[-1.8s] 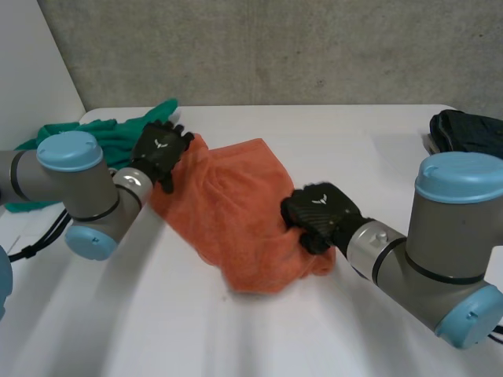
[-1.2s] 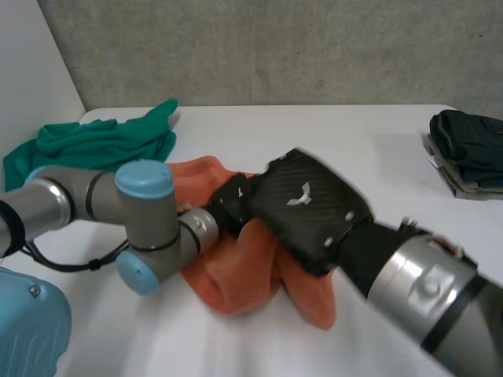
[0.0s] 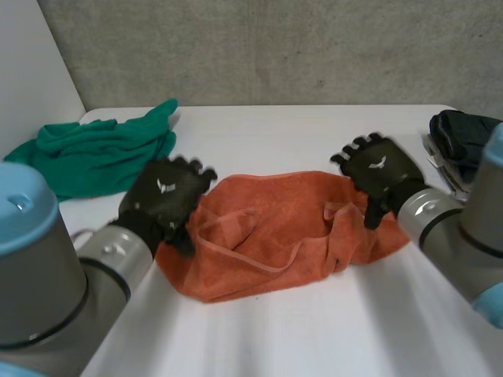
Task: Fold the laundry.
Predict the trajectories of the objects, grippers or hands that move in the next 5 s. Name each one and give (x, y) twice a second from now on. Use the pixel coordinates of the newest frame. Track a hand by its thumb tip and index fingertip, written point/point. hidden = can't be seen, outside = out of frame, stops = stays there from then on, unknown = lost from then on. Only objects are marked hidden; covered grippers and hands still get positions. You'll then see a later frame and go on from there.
orange towel: (279, 234) (278, 204) (276, 175) (275, 145) (281, 204) (283, 202) (287, 176) (275, 105) (267, 69) (271, 166) (269, 196)
left robot hand: (189, 252)/(213, 174) (185, 202)/(206, 134) (181, 151)/(199, 94) (176, 101)/(193, 53) (174, 216)/(194, 177) (170, 209)/(189, 169) (152, 173)/(167, 139) outside outside (138, 193)/(148, 157) (110, 252)/(127, 194)
right robot hand: (370, 225)/(333, 159) (372, 197)/(341, 147) (374, 170)/(349, 135) (376, 142)/(358, 123) (392, 232)/(362, 201) (373, 189)/(333, 154) (387, 141)/(370, 122) outside outside (432, 179)/(419, 166) (446, 235)/(431, 221)

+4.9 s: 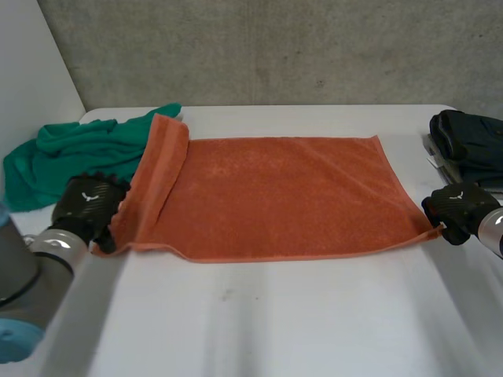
orange towel: (269, 196) (269, 196) (270, 200) (272, 204) (277, 201) (299, 206) (322, 211) (325, 213) (284, 212) (292, 216) (284, 222)
left robot hand: (108, 249)/(126, 188) (115, 265)/(132, 218) (124, 231)/(140, 190) (134, 196)/(147, 163) (148, 162)/(160, 135) (147, 175)/(162, 134) (147, 189)/(164, 132) (149, 201)/(169, 132) (198, 204)/(221, 135) (238, 224)/(263, 157) (187, 245)/(204, 174)
right robot hand: (446, 234)/(432, 220) (442, 241)/(427, 224) (440, 218)/(425, 199) (438, 194)/(423, 175) (423, 165)/(409, 143) (438, 170)/(422, 149) (453, 175)/(436, 156) (402, 190)/(386, 173) (269, 230)/(254, 196) (363, 223)/(342, 175) (278, 228)/(265, 210)

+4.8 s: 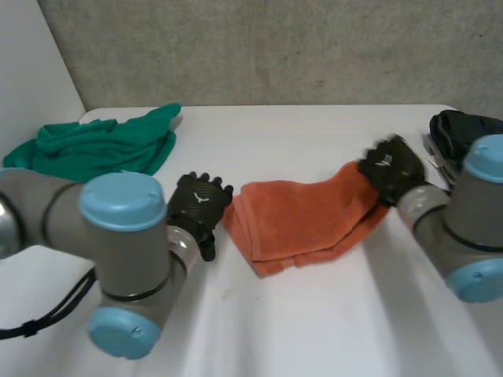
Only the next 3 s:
orange towel: (303, 219) (277, 224) (278, 226) (292, 202) (336, 139) (379, 76) (405, 38)
left robot hand: (208, 257)/(229, 189) (213, 224)/(229, 152) (256, 225)/(270, 158) (243, 246)/(256, 178) (255, 208)/(283, 125) (267, 170)/(309, 73) (274, 147)/(325, 42)
right robot hand: (379, 195)/(362, 169) (264, 229)/(250, 194) (325, 217)/(302, 157) (346, 210)/(319, 159) (379, 149)/(357, 106) (411, 88)/(394, 52) (431, 51)/(417, 20)

